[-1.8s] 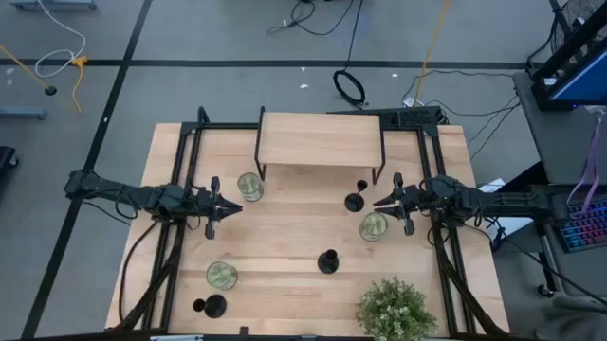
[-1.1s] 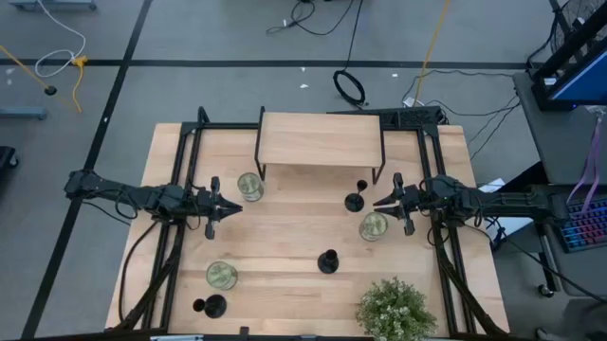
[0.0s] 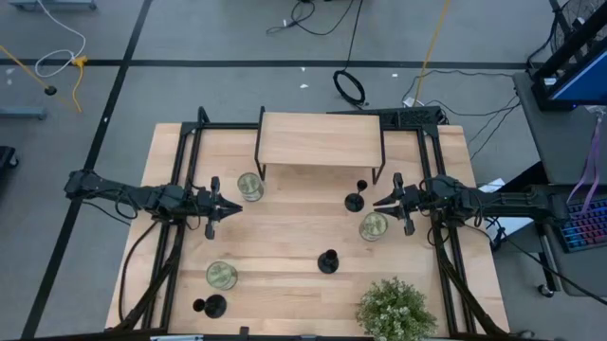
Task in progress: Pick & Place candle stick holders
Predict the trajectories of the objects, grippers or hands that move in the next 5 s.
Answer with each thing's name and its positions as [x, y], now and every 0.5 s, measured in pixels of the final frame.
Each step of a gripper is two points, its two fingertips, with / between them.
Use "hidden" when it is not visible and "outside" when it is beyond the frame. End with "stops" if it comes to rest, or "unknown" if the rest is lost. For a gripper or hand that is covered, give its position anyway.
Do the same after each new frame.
robot's left gripper: [242, 208]/[242, 210] [242, 208]/[242, 210] [242, 208]/[242, 210] [242, 208]/[242, 210] [242, 208]/[242, 210] [242, 208]/[242, 210] [242, 208]/[242, 210] [242, 209]/[242, 211] [242, 209]/[242, 211] [242, 208]/[242, 210] [238, 195]/[237, 204]
robot's right gripper: [375, 209]/[374, 205] [375, 209]/[374, 205] [375, 209]/[374, 205] [375, 209]/[374, 205] [375, 209]/[374, 205] [375, 209]/[374, 205] [375, 209]/[374, 205] [375, 209]/[374, 205] [375, 209]/[374, 205] [375, 199]/[375, 195] [363, 195]/[364, 186]

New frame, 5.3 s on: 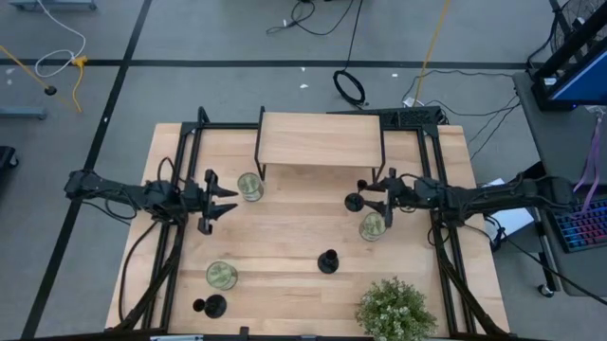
black candlestick holder: [356, 197] [356, 197] [346, 193] [337, 189] [349, 135] [368, 119] stops
robot's left gripper: [239, 195]/[238, 205] [238, 195]/[238, 204] [238, 194]/[237, 203] [238, 194]/[237, 203] [238, 194]/[237, 203] [238, 191]/[237, 200] [238, 191]/[237, 199] [238, 191]/[238, 200] [238, 191]/[238, 200] [235, 197]/[233, 206] [258, 204]/[256, 214]
robot's right gripper: [361, 200]/[363, 188] [356, 199]/[359, 187] [354, 193]/[354, 191] [349, 184]/[349, 183] [353, 123]/[353, 123] [367, 112]/[368, 111] [368, 112]/[371, 109] [369, 111]/[377, 105] [371, 150]/[375, 141] [368, 230]/[361, 220] [350, 257]/[345, 246]

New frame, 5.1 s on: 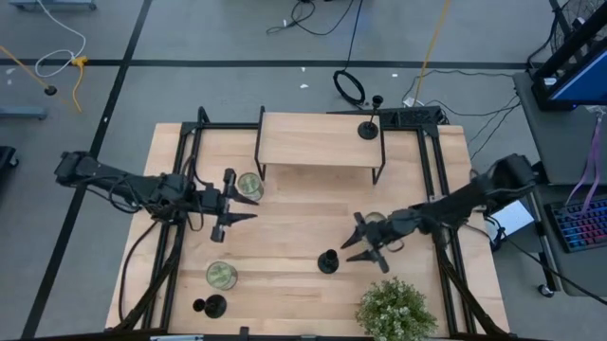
black candlestick holder: [328, 261] [329, 261] [327, 241] [316, 161] [312, 128] [318, 120] stops
robot's left gripper: [260, 205]/[258, 215] [260, 208]/[258, 218] [261, 209]/[258, 219] [261, 208]/[259, 218] [261, 206]/[259, 216] [261, 207]/[259, 217] [261, 207]/[259, 217] [256, 219]/[254, 228] [232, 246]/[227, 254] [208, 292]/[200, 299] [213, 313]/[205, 319]
robot's right gripper: [345, 260]/[340, 249] [325, 269]/[321, 260] [317, 249]/[317, 248] [310, 149]/[310, 149] [309, 117]/[309, 117] [314, 111]/[315, 111] [316, 110]/[317, 109] [313, 114]/[321, 109] [319, 125]/[327, 118] [320, 149]/[327, 141] [319, 171]/[324, 161]

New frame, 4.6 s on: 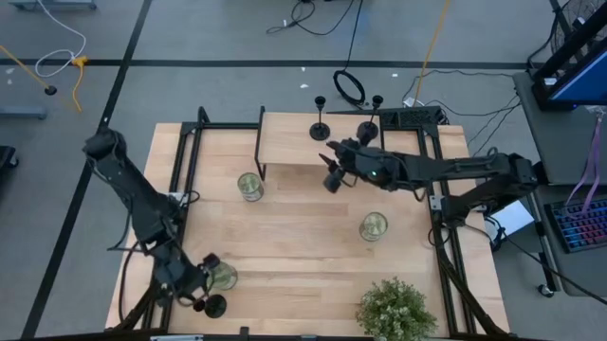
black candlestick holder: [211, 306] [211, 306] [244, 283] [266, 243] [273, 180] [279, 116] stops
robot's left gripper: [208, 299]/[200, 306] [212, 314]/[208, 317] [240, 312]/[239, 312] [292, 221]/[291, 222] [287, 124]/[288, 125] [284, 112]/[284, 113] [280, 108]/[284, 112] [271, 105]/[278, 117] [247, 153]/[250, 168] [252, 189]/[254, 203] [251, 190]/[253, 199]
robot's right gripper: [320, 154]/[326, 145] [319, 174]/[324, 164] [318, 176]/[323, 165] [333, 173]/[337, 163] [356, 175]/[360, 164] [354, 176]/[359, 165] [354, 176]/[359, 165] [355, 176]/[359, 165] [353, 183]/[357, 173] [346, 195]/[349, 185] [346, 195]/[349, 185]

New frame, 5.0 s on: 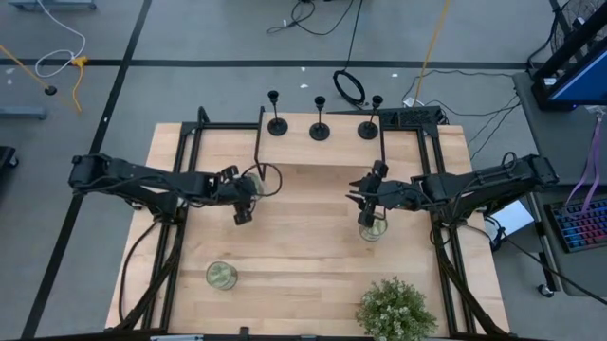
pale green glass candle jar: [250, 187] [259, 174] [268, 161] [277, 148] [279, 143] stops
robot's left gripper: [251, 190]/[253, 199] [264, 201]/[264, 201] [285, 183]/[285, 183] [285, 149]/[285, 149] [283, 148]/[283, 148] [281, 146]/[282, 148] [280, 143]/[282, 149] [281, 143]/[282, 154] [260, 167]/[262, 175] [256, 165]/[257, 171] [256, 164]/[257, 170]
robot's right gripper: [346, 195]/[349, 185] [346, 203]/[348, 193] [343, 202]/[345, 192] [344, 202]/[346, 192] [346, 204]/[348, 194] [346, 204]/[348, 194] [346, 204]/[348, 194] [346, 209]/[347, 199] [359, 237]/[358, 224] [377, 242]/[376, 230] [375, 235]/[375, 234]

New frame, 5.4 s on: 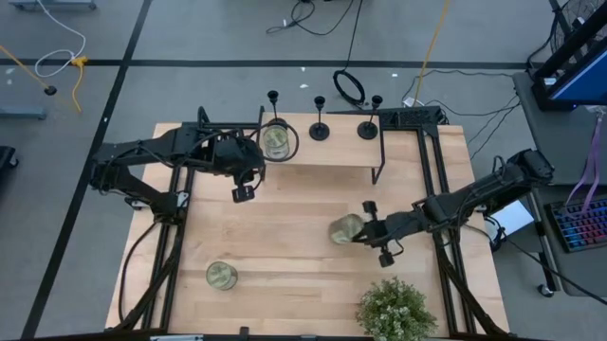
pale green glass candle jar: [347, 229] [333, 198] [327, 161] [326, 147] [328, 148] [327, 147] stops
robot's right gripper: [352, 240]/[352, 240] [327, 199]/[327, 199] [325, 163]/[325, 162] [326, 156]/[326, 155] [324, 155]/[323, 149] [320, 151]/[319, 145] [325, 156]/[324, 150] [320, 154]/[319, 147] [315, 149]/[314, 142] [319, 153]/[318, 146] [321, 147]/[321, 146]

